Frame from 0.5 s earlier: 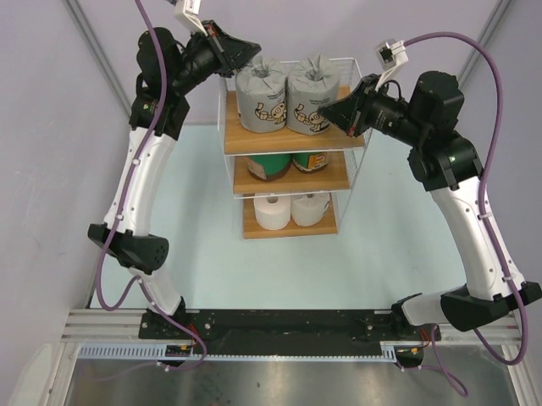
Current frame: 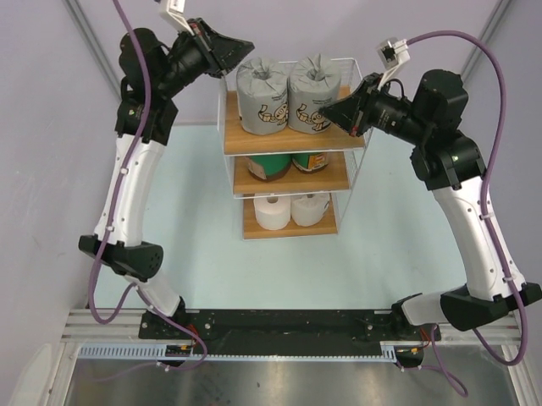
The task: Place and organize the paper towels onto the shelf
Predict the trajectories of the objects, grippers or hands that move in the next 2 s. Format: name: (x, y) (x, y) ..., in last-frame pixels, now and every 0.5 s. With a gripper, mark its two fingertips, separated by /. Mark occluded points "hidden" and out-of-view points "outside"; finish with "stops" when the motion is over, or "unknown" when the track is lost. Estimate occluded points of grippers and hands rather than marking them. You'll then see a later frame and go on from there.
robot's left gripper: (247, 42)/(250, 42) (172, 80)/(192, 85) (149, 175)/(179, 169) (148, 227)/(176, 214) (144, 229)/(172, 214)
robot's right gripper: (322, 108)/(322, 108) (379, 122)/(392, 114) (397, 149)/(431, 156) (396, 176)/(428, 188) (393, 189)/(424, 201)

